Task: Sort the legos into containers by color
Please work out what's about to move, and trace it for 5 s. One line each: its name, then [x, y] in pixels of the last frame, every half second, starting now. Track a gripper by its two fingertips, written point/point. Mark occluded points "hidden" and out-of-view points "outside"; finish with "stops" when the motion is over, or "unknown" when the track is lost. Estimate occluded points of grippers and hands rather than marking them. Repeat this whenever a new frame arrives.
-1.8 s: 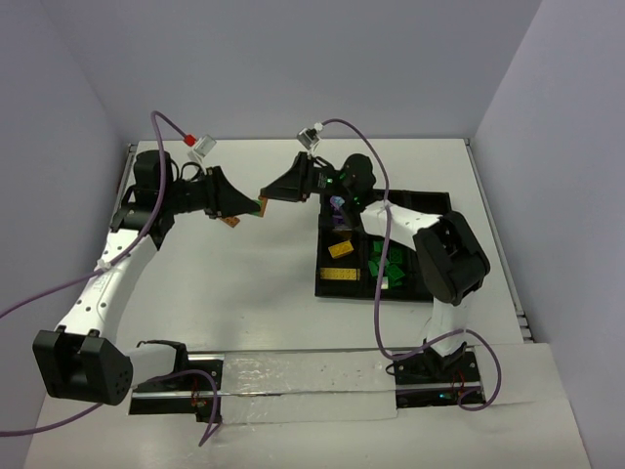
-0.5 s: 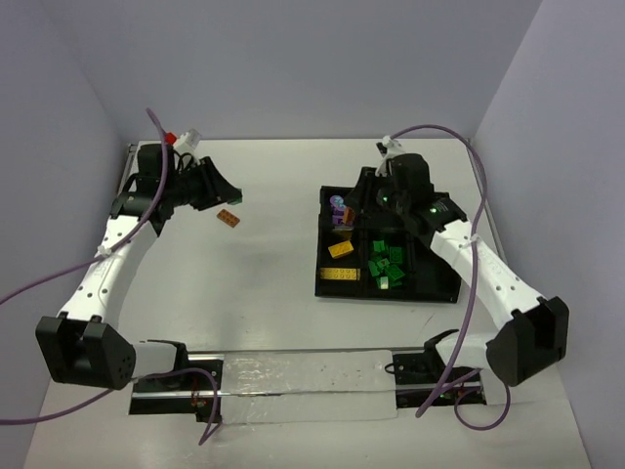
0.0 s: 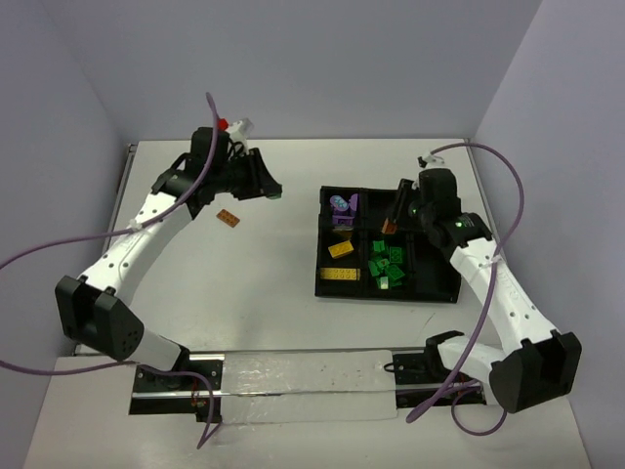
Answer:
small green lego brick: [273, 193] [311, 181] [307, 181] [313, 177] [324, 171] [342, 194] [362, 224] [376, 252] [375, 248] [380, 240] [380, 240]
orange lego plate: [390, 225] [403, 227] [424, 232] [435, 245] [439, 261] [436, 269] [431, 275] [427, 280] stops
robot's left gripper: [271, 190]/[280, 189] [309, 179]/[318, 178] [308, 183]/[317, 182] [309, 157]/[319, 155] [319, 163]/[329, 161] [336, 193]/[346, 191] [348, 203]/[358, 202] [372, 249]/[383, 251] [357, 246]/[386, 251] [282, 203]/[309, 197] [219, 232]/[241, 217]
robot's right gripper: [387, 212]/[399, 214] [405, 214]/[417, 219] [431, 221]/[442, 229] [440, 226]/[452, 234] [445, 247]/[456, 255] [441, 260]/[453, 269] [430, 238]/[456, 256] [440, 226]/[468, 245] [441, 229]/[470, 248] [427, 230]/[456, 246] [421, 228]/[449, 242]

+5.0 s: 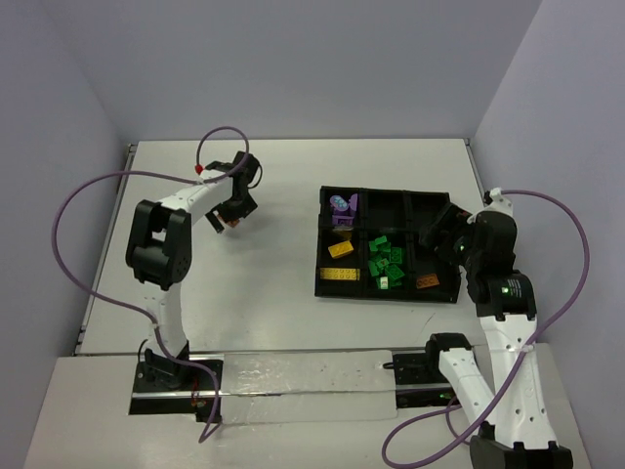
orange lego plate: [228, 218] [230, 218] [238, 217] [276, 202] [290, 209] [292, 213] [291, 214] [290, 214] [289, 216] [289, 216] [303, 208]
robot's left gripper: [219, 231]/[242, 216] [220, 225]/[236, 213] [232, 222]/[239, 217] [274, 196]/[282, 193] [292, 211]/[296, 212] [292, 210]/[295, 212] [292, 210]/[294, 212] [291, 210]/[294, 213] [291, 212]/[293, 214] [289, 211]/[292, 214] [279, 211]/[290, 220]
robot's right gripper: [421, 228]/[450, 242] [419, 227]/[447, 242] [418, 227]/[447, 241] [357, 219]/[384, 221] [311, 201]/[324, 195] [300, 197]/[304, 192] [292, 211]/[292, 206] [291, 209]/[290, 205] [290, 204]/[290, 201] [291, 203]/[290, 200] [294, 200]/[298, 198]

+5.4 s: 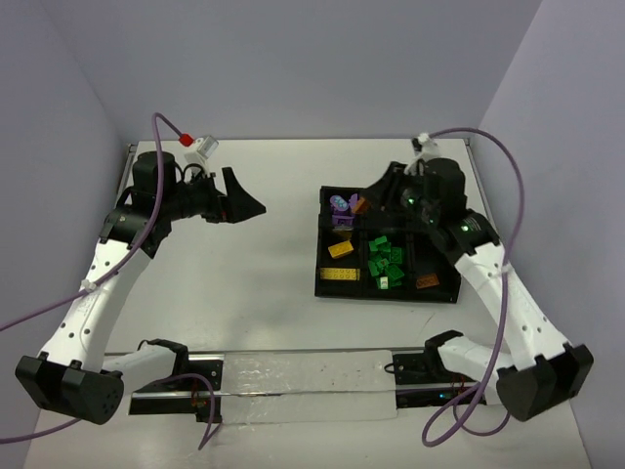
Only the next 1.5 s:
orange lego plate: [361, 204] [394, 230] [431, 260] [431, 269]
robot's left gripper: [244, 206]/[265, 207] [231, 204]/[256, 198] [227, 205]/[253, 198] [206, 190]/[236, 181]
robot's right gripper: [364, 192]/[375, 193] [431, 228]/[444, 234] [428, 232]/[457, 249] [447, 222]/[479, 244]

